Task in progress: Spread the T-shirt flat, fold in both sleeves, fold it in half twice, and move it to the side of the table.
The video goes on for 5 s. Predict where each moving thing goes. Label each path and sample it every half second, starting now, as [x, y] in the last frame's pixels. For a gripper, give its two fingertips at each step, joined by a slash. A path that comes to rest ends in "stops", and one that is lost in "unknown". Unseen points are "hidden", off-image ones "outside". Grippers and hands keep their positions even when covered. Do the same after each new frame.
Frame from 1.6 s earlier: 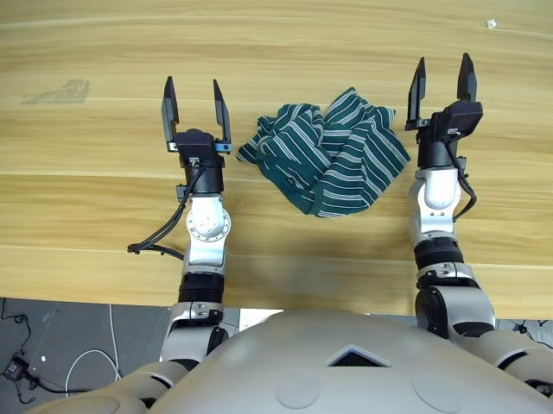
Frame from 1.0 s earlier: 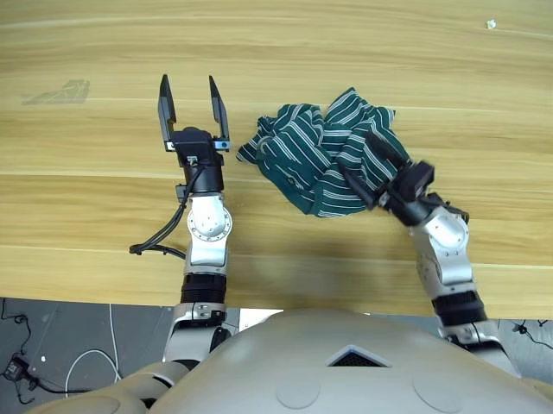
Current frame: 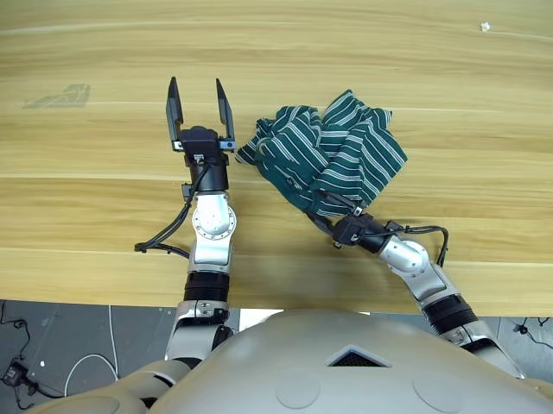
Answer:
green striped T-shirt: [327, 154] [323, 148] [319, 144] [315, 144] [310, 144] [309, 144] [309, 143] [312, 121] [316, 93] [331, 83] [346, 73]
left gripper: [174, 77]/[217, 78] [189, 79]/[228, 91] [205, 87]/[242, 107] [230, 116]/[264, 136] [254, 144]/[285, 166] [260, 159]/[284, 175] [262, 173]/[271, 178] [234, 108]/[238, 112] [199, 22]/[199, 28] [214, 51]/[214, 57] [230, 80]/[230, 86]
right gripper: [304, 211]/[321, 191] [331, 174]/[340, 162] [350, 141]/[353, 136] [340, 123]/[342, 117] [330, 105]/[331, 99] [328, 99]/[330, 93] [331, 94]/[333, 88] [369, 69]/[370, 63] [416, 39]/[416, 34] [420, 30]/[421, 25] [425, 22]/[426, 16]

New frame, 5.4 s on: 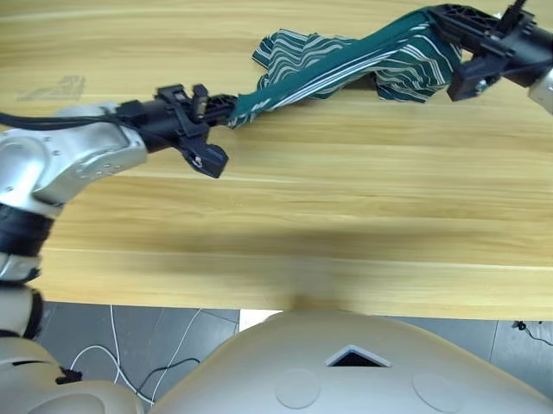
green striped T-shirt: [359, 66] [316, 172] [309, 203] [309, 205] [308, 200] [309, 197] [312, 195] [313, 222] stops
left gripper: [243, 103]/[243, 109] [257, 235]/[256, 240] [253, 265]/[243, 288] [248, 111]/[259, 181] [269, 54]/[270, 109] [270, 55]/[269, 102] [252, 64]/[256, 110] [262, 119]/[258, 166] [260, 104]/[259, 158] [252, 68]/[259, 131] [252, 75]/[253, 127]
right gripper: [429, 15]/[429, 9] [367, 212]/[368, 208] [368, 294]/[361, 268] [337, 182]/[338, 146] [320, 106]/[319, 62] [325, 113]/[327, 75] [357, 125]/[358, 90] [372, 156]/[373, 130] [370, 147]/[371, 121] [365, 127]/[366, 97] [353, 140]/[354, 112]

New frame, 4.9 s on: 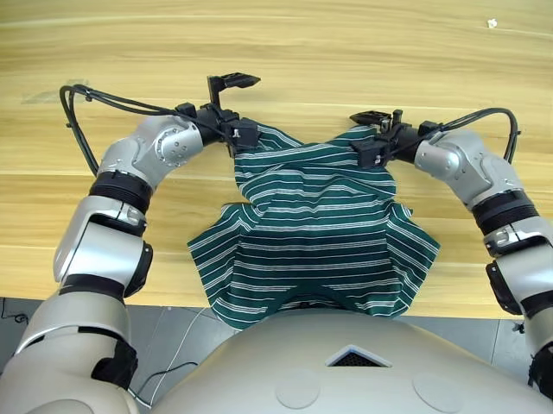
green striped T-shirt: [314, 229] [308, 214] [308, 204] [308, 200] [314, 187] [332, 168] [341, 161] [343, 163] [346, 167] [349, 172] [335, 166]
left gripper: [261, 79]/[259, 132] [217, 57]/[229, 109] [230, 34]/[243, 92] [202, 10]/[238, 52] [213, 2]/[260, 54] [235, 25]/[278, 83] [223, 74]/[254, 126] [216, 120]/[234, 167] [239, 144]/[250, 187] [262, 167]/[266, 207] [212, 145]/[220, 185]
right gripper: [350, 144]/[350, 117] [367, 122]/[369, 91] [384, 87]/[397, 52] [359, 97]/[370, 65] [338, 115]/[343, 83] [358, 104]/[368, 71] [395, 91]/[413, 56] [422, 106]/[442, 71] [425, 161]/[438, 129] [429, 216]/[434, 188] [433, 210]/[442, 184]

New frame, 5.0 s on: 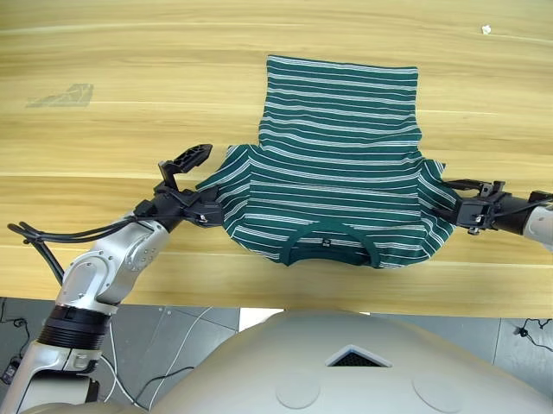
green striped T-shirt: [335, 166] [340, 172] [340, 172] [340, 172] [340, 172] [340, 172] [340, 172] [347, 172] stops
left gripper: [212, 145]/[220, 185] [231, 153]/[233, 195] [148, 106]/[223, 148] [196, 206]/[227, 192] [212, 193]/[232, 186] [218, 194]/[226, 191] [217, 189]/[223, 186] [261, 202]/[266, 200] [276, 209]/[288, 215] [281, 212]/[301, 229] [142, 151]/[169, 150]
right gripper: [433, 210]/[442, 184] [428, 216]/[434, 188] [464, 91]/[499, 53] [537, 0]/[551, 0] [511, 10]/[551, 0] [502, 18]/[551, 0] [490, 24]/[545, 0] [481, 31]/[531, 0] [469, 50]/[513, 18] [456, 72]/[495, 40] [458, 191]/[474, 177]

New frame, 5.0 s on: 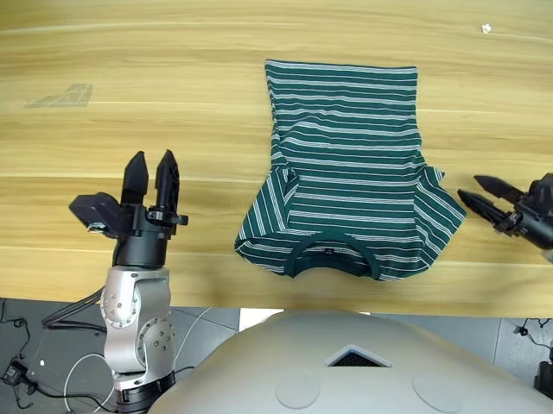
green striped T-shirt: [347, 173] [347, 173] [347, 173] [344, 173] [341, 173] [340, 173] [340, 173] [340, 173] [339, 173] [334, 169] [314, 184]
left gripper: [142, 151]/[169, 150] [147, 162]/[174, 160] [156, 164]/[182, 162] [167, 165]/[194, 165] [179, 167]/[206, 167] [193, 175]/[218, 177] [222, 220]/[235, 211] [245, 239]/[251, 226] [249, 238]/[251, 231] [238, 226]/[238, 222] [175, 238]/[175, 234]
right gripper: [458, 191]/[474, 177] [450, 221]/[460, 208] [455, 216]/[457, 212] [429, 221]/[431, 213] [403, 226]/[405, 214] [392, 233]/[396, 213] [423, 232]/[423, 214] [422, 240]/[419, 225] [411, 246]/[410, 238] [405, 239]/[404, 235] [435, 263]/[435, 257]

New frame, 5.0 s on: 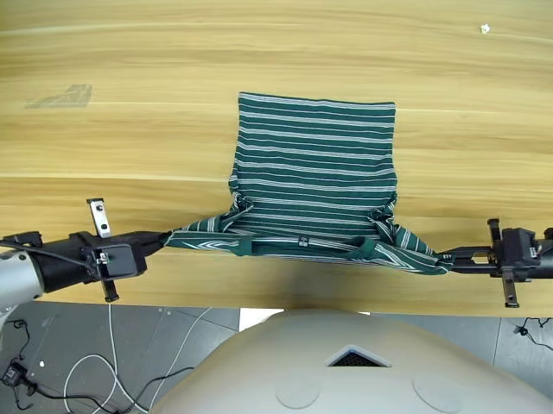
green striped T-shirt: [314, 184] [315, 166] [317, 153] [318, 141] [318, 141] [318, 139] [318, 138] [331, 131] [370, 161] [308, 163] [313, 155]
left gripper: [175, 238]/[175, 234] [203, 188]/[203, 185] [197, 110]/[204, 119] [190, 32]/[206, 54] [169, 26]/[211, 67] [170, 24]/[221, 73] [180, 38]/[231, 83] [188, 47]/[237, 95] [193, 72]/[241, 118] [225, 99]/[268, 144] [190, 81]/[239, 129]
right gripper: [435, 263]/[435, 257] [412, 191]/[411, 185] [412, 135]/[418, 122] [411, 79]/[424, 59] [372, 105]/[382, 69] [372, 90]/[383, 45] [378, 93]/[388, 52] [370, 108]/[374, 74] [415, 179]/[412, 145] [327, 199]/[317, 169] [330, 148]/[335, 105]

